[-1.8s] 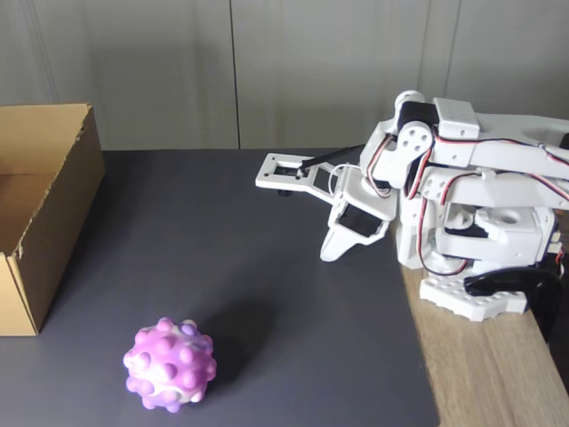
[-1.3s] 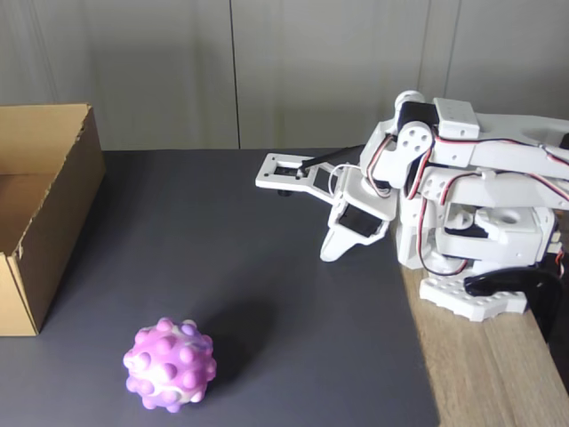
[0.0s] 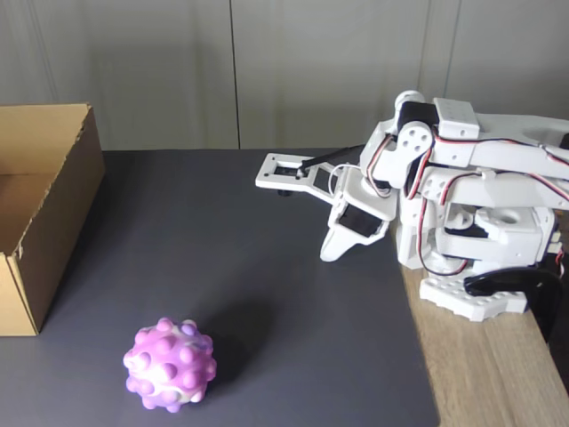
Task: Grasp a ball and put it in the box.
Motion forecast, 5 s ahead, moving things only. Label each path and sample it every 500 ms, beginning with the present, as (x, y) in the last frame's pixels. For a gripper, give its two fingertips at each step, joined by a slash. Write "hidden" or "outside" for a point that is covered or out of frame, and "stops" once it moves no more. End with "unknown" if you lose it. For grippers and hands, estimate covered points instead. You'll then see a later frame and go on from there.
gripper: (210, 146)/(211, 148) (210, 146)/(211, 148) (214, 139)/(214, 140) (207, 135)/(210, 142) (188, 70)/(188, 72) (101, 36)/(101, 37) (13, 120)/(18, 138) outside/(27, 236) outside/(32, 272) outside/(36, 299) outside/(16, 292)

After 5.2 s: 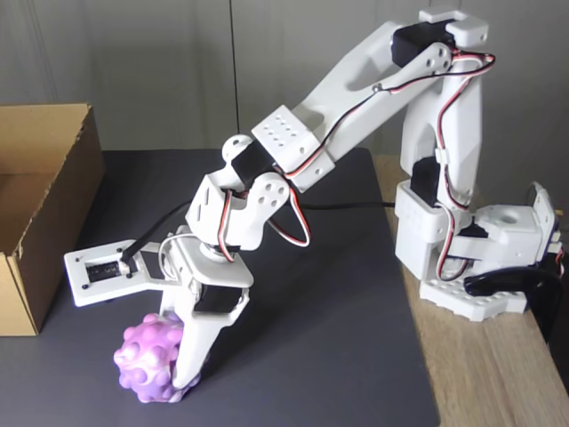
pink and purple bumpy ball: (159, 359) (122, 249) (49, 76) (0, 57) hidden hidden (2, 213) hidden hidden hidden hidden
gripper: outside/(9, 284) outside outside outside outside outside outside outside outside outside outside

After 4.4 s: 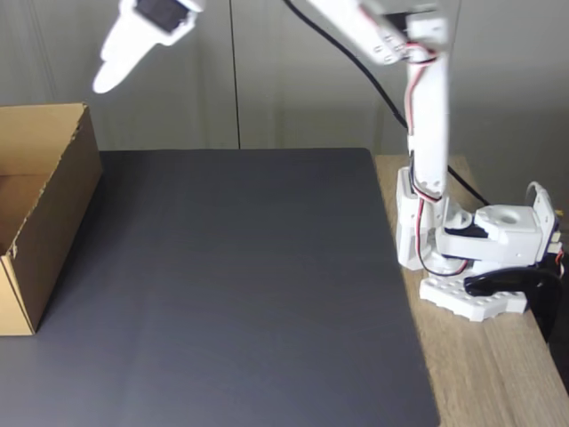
gripper: outside outside outside outside/(172, 20) (201, 41)/(200, 61) (198, 93)/(200, 109) (201, 121)/(204, 130) (204, 138)/(209, 150) (204, 139)/(210, 156) (208, 141)/(209, 142) (211, 136)/(211, 137)

